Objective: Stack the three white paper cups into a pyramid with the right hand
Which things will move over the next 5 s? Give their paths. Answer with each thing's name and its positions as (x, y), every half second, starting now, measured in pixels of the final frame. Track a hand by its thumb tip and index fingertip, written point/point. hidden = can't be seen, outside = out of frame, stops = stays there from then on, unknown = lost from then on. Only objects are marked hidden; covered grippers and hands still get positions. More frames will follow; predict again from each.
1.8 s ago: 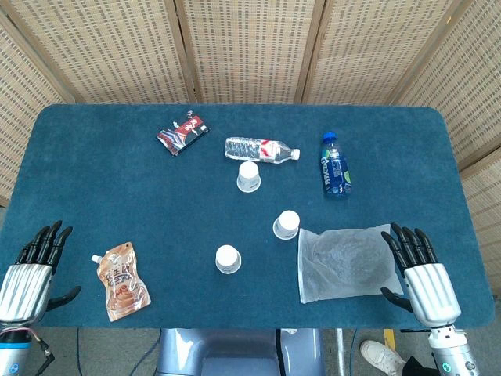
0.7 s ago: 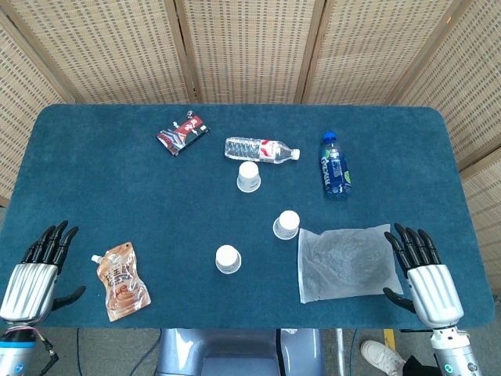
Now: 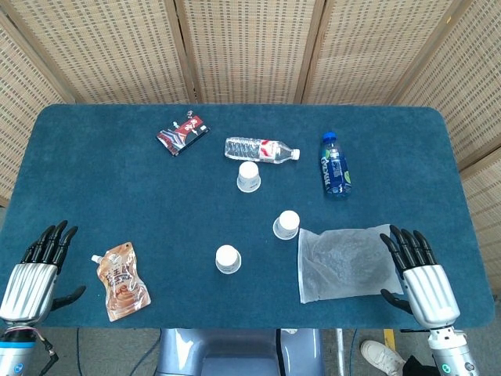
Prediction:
white paper cup: (228, 259) (228, 259) (228, 259) (228, 259) (228, 259) (228, 259) (229, 261) (232, 261) (239, 244) (247, 226) (254, 224)
left robot hand: (85, 287)/(78, 226) (81, 284)/(71, 224) (78, 281)/(66, 221) (75, 280)/(62, 220) (74, 280)/(60, 219) (74, 280)/(61, 219) (76, 281)/(63, 220) (77, 282)/(65, 221) (78, 282)/(67, 221) (78, 282)/(67, 222) (80, 283)/(70, 223)
right robot hand: (380, 291)/(380, 234) (350, 282)/(343, 233) (301, 271)/(284, 228) (257, 270)/(234, 231) (235, 276)/(212, 239) (233, 276)/(212, 240) (237, 276)/(220, 245) (238, 274)/(224, 247) (244, 256)/(233, 230) (252, 238)/(243, 213) (258, 235)/(251, 209)

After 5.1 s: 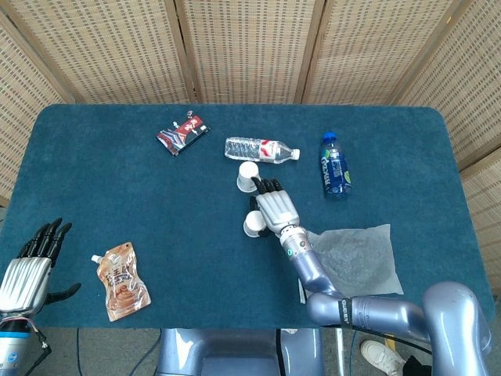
white paper cup: (248, 177) (248, 177) (248, 177) (248, 177) (248, 177) (248, 177) (248, 177) (248, 178) (247, 183) (240, 177) (271, 188)
left robot hand: (81, 284)/(71, 223) (80, 284)/(70, 223) (78, 282)/(67, 221) (78, 281)/(67, 220) (79, 279)/(68, 219) (79, 279)/(69, 219) (80, 280)/(71, 221) (82, 281)/(74, 222) (83, 281)/(76, 222) (86, 284)/(79, 224) (89, 289)/(83, 229)
right robot hand: (259, 234)/(252, 208) (261, 237)/(250, 202) (263, 238)/(248, 200) (259, 215)/(244, 176) (254, 195)/(240, 154) (254, 190)/(241, 151) (259, 190)/(248, 155) (259, 191)/(249, 161) (254, 191)/(247, 165) (247, 187)/(239, 160) (279, 198)/(274, 170)

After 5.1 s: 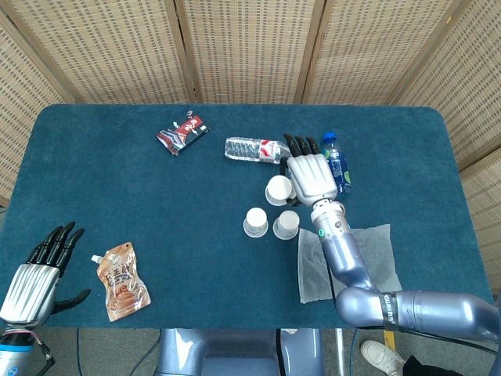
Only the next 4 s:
white paper cup: (279, 190) (280, 211) (276, 215) (275, 217) stops
left robot hand: (90, 290)/(84, 230) (89, 293)/(82, 232) (89, 294)/(83, 233) (91, 294)/(85, 233) (93, 295)/(89, 234) (96, 297)/(92, 236) (94, 296)/(90, 235) (90, 293)/(85, 233) (88, 292)/(83, 233)
right robot hand: (287, 201)/(283, 172) (289, 222)/(283, 193) (284, 226)/(279, 197) (282, 228)/(277, 199) (280, 227)/(275, 199) (282, 226)/(274, 193) (297, 229)/(286, 186) (335, 238)/(327, 186) (379, 262)/(381, 205)

